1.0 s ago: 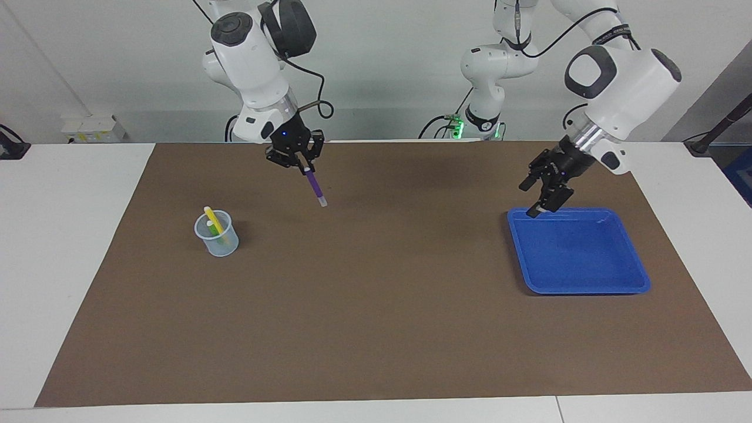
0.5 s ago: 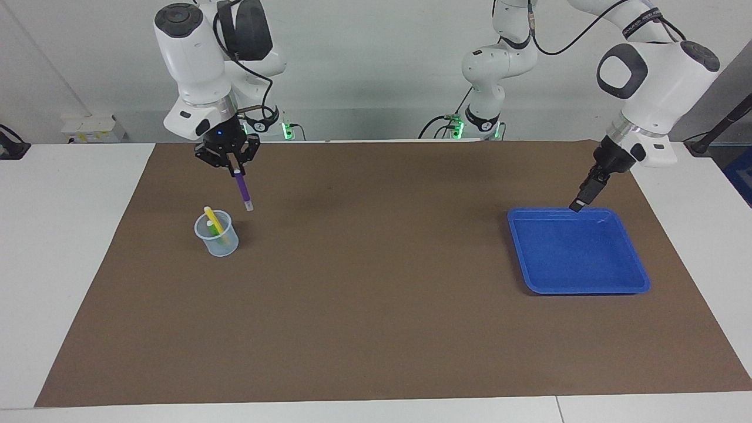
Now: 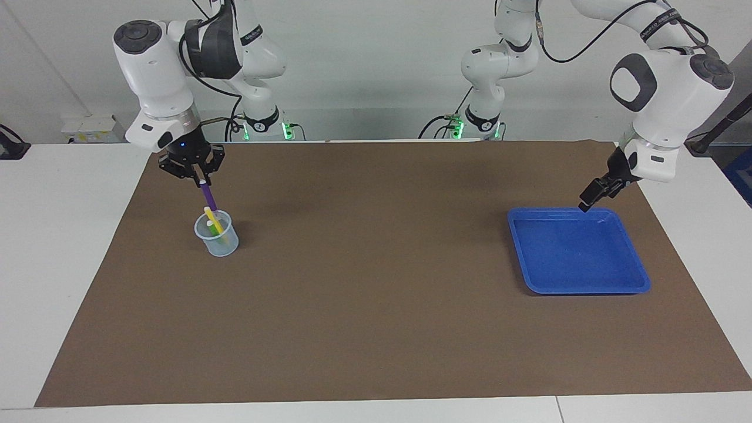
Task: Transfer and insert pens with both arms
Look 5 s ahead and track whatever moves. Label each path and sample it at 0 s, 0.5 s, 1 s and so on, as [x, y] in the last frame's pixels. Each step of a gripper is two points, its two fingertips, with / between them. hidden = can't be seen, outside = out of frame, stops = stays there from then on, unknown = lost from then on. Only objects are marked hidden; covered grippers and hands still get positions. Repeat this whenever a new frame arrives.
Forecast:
purple pen: [209, 199] [208, 209] [210, 218] [210, 225] [217, 229] stops
robot's left gripper: [584, 209]/[609, 195] [588, 180]/[620, 172] [577, 191]/[611, 185] [575, 192]/[608, 186] [580, 183]/[614, 177] [579, 168]/[613, 162] stops
robot's right gripper: [200, 185]/[208, 183] [198, 194]/[206, 192] [202, 204]/[209, 202] [198, 208]/[207, 206] [182, 207]/[219, 201] [176, 203]/[215, 196] [165, 195]/[206, 188] [159, 187]/[203, 179] [146, 175]/[192, 168] stops

